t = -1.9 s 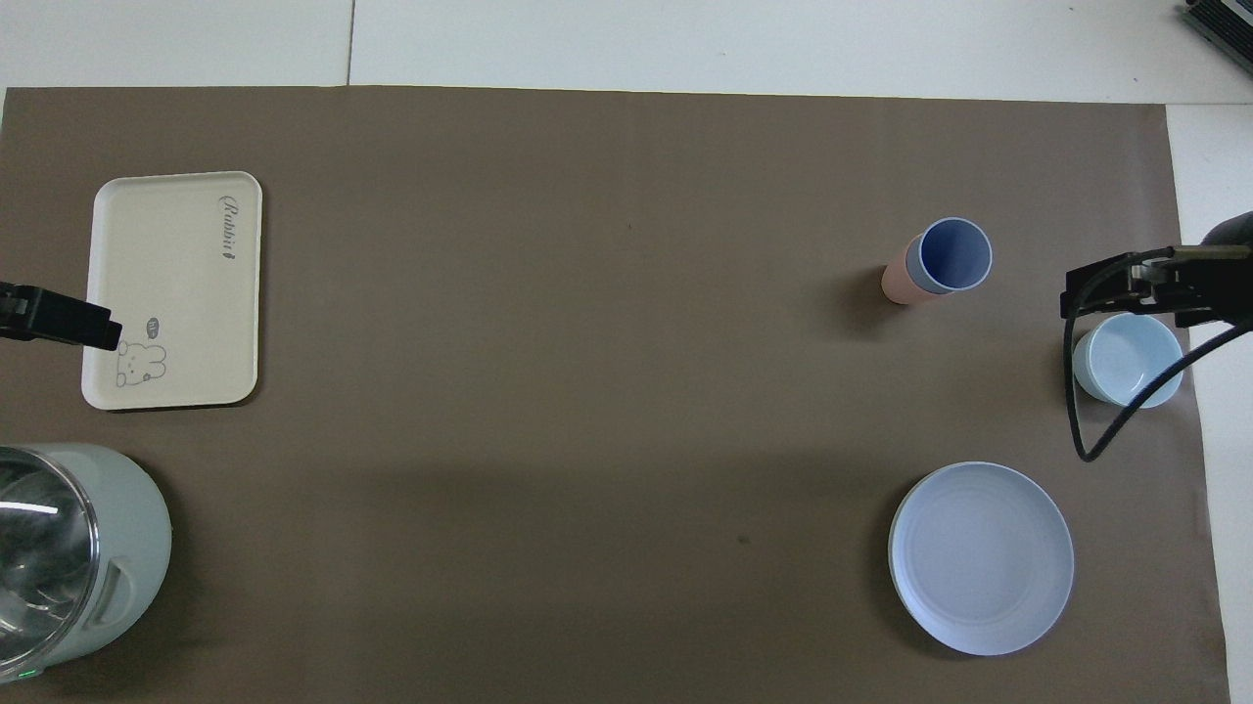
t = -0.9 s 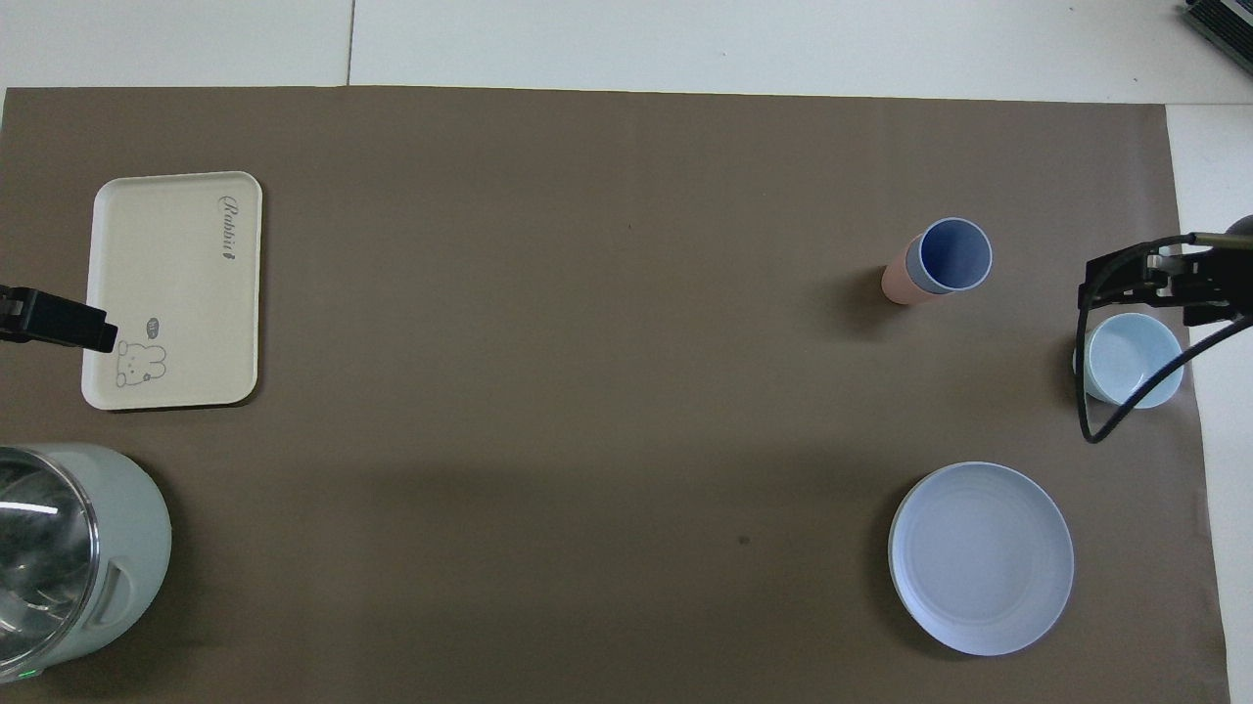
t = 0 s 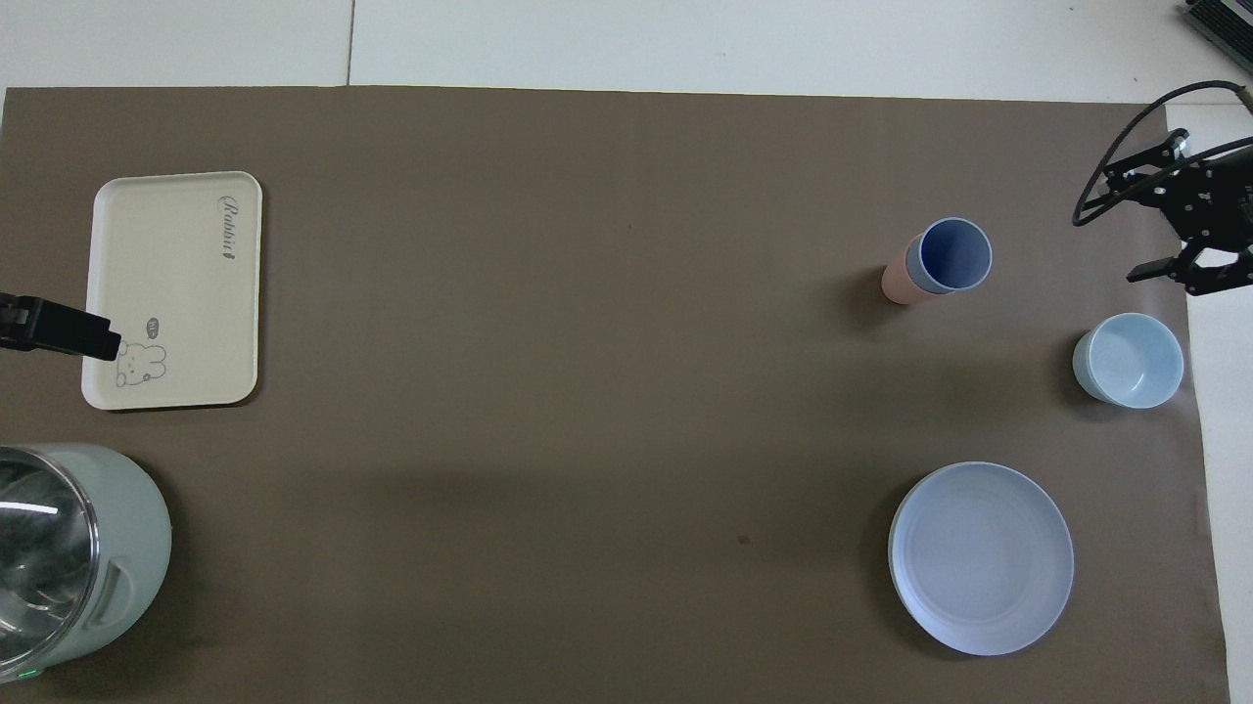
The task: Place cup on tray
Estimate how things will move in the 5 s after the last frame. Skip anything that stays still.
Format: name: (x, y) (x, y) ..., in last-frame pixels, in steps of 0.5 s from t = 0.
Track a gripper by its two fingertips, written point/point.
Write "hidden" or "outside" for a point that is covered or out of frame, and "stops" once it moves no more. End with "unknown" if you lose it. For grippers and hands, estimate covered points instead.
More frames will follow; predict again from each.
blue cup: (940, 262) (940, 262) (940, 262) (940, 262) (939, 263) (934, 263) (929, 256) (911, 253) (812, 242) (641, 244) (573, 266)
pink cup: (926, 270) (926, 270) (926, 270) (926, 270) (925, 270) (920, 270) (915, 266) (898, 261) (807, 250) (651, 253) (588, 277)
robot's left gripper: (104, 345)/outside (105, 347)/outside (105, 347)/outside (106, 348)/outside (117, 349)/(7, 335) (119, 353)/(9, 339) (119, 353)/(9, 339) (122, 355)/(13, 341) (162, 319)/(57, 328) (381, 267)/(297, 309) (446, 241)/(391, 281)
robot's right gripper: (1132, 270)/(1086, 205) (1090, 259)/(1070, 189) (1013, 278)/(998, 214) (964, 289)/(950, 227) (939, 307)/(928, 245) (920, 306)/(912, 244) (898, 300)/(894, 239) (886, 292)/(881, 233) (804, 283)/(797, 220) (625, 297)/(634, 231) (590, 315)/(600, 247)

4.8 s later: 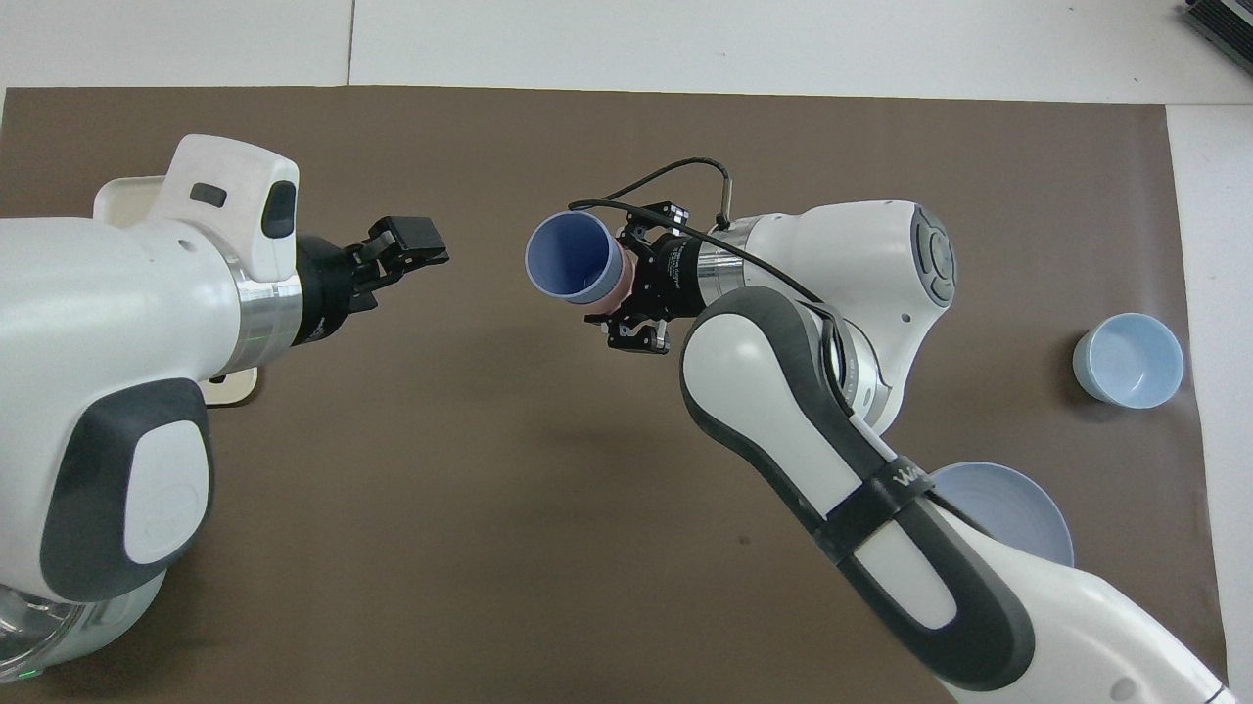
blue cup: (578, 262) (565, 273) (565, 274) (570, 272) (571, 268) (551, 271) (451, 279) (271, 283) (178, 288) (162, 293) (158, 297)
pink cup: (591, 274) (582, 285) (582, 286) (583, 285) (586, 284) (592, 280) (646, 253) (788, 224) (887, 218) (925, 220) (940, 228)
robot's left gripper: (434, 248)/(369, 292) (490, 229)/(442, 272) (540, 252)/(489, 293) (535, 280)/(529, 285) (528, 282)/(525, 285) (505, 281)/(501, 284) (418, 293)/(414, 296) (207, 296)/(203, 298) (71, 287)/(67, 288) (104, 294)/(100, 294) (113, 297)/(110, 297)
robot's right gripper: (590, 316)/(600, 249) (580, 327)/(589, 259) (580, 328)/(589, 260) (584, 325)/(593, 257) (583, 326)/(592, 257) (585, 329)/(594, 260) (623, 301)/(636, 234) (782, 261)/(795, 197) (915, 263)/(922, 202) stops

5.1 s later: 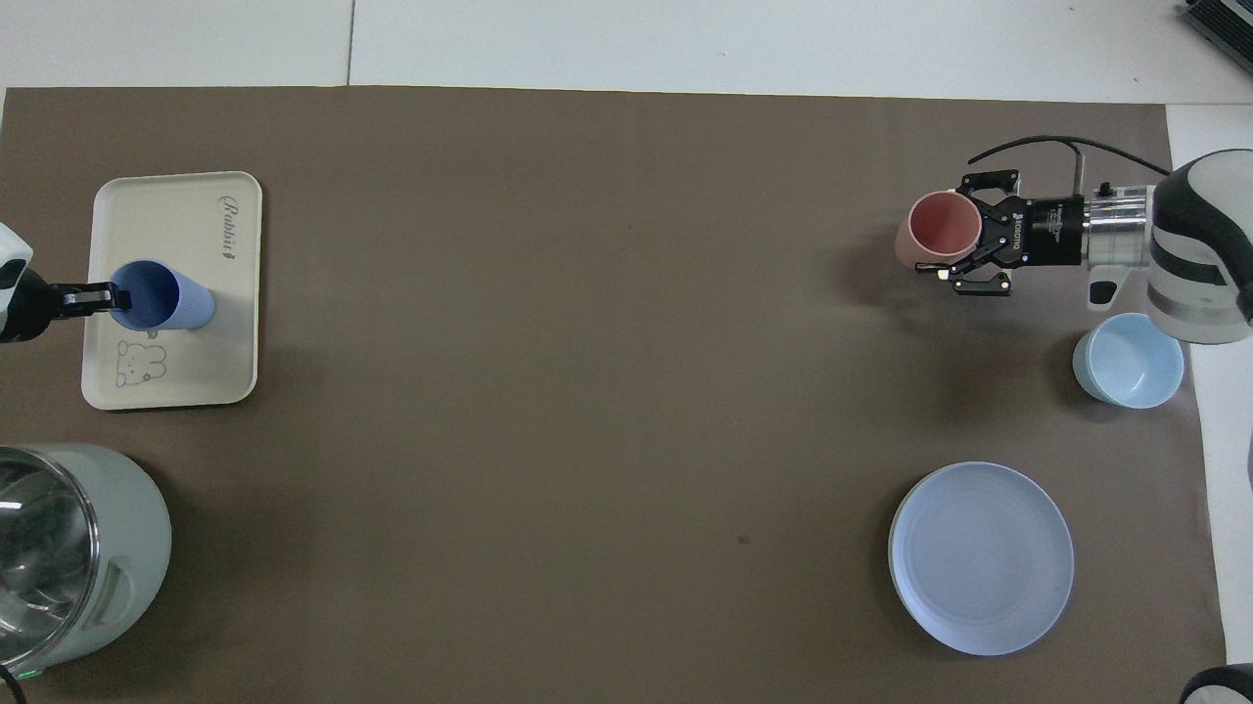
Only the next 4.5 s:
robot's left gripper: (120, 298)/(111, 299) (122, 279)/(52, 284) (129, 302)/(38, 291) (232, 336)/(136, 319) (182, 352)/(69, 330) (131, 346)/(18, 334) (138, 354)/(27, 338) stops
robot's right gripper: (914, 265)/(918, 208) (910, 268)/(915, 214) (923, 272)/(933, 206) (954, 290)/(960, 224) (1022, 296)/(1009, 224) (1012, 291)/(951, 244) (1027, 290)/(943, 273) (1102, 286)/(1003, 273) (1140, 276)/(1035, 262) (1148, 311)/(1040, 297)

